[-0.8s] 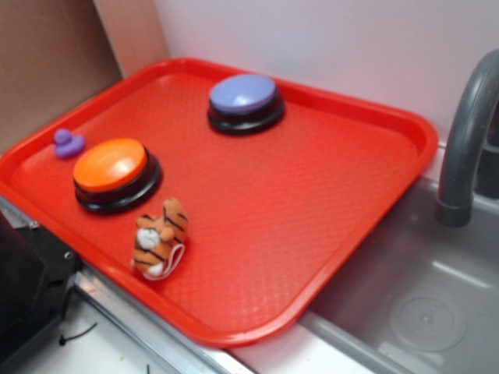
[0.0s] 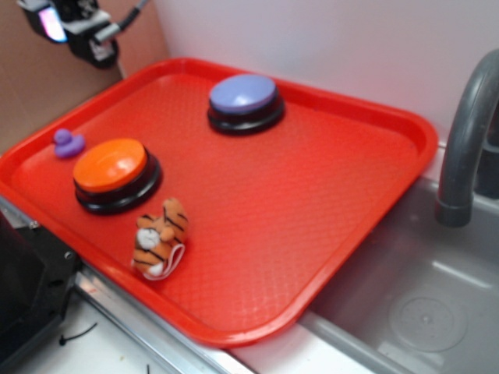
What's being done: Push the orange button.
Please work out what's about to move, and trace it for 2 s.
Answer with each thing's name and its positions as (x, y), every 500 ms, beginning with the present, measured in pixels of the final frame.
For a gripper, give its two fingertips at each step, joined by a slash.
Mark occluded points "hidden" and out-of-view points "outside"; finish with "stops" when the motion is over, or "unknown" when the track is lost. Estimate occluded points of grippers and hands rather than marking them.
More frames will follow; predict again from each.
black robot gripper: (108, 65)/(61, 41) (132, 145)/(114, 136) (142, 170)/(130, 163) (136, 175)/(125, 168) (123, 158)/(113, 151)

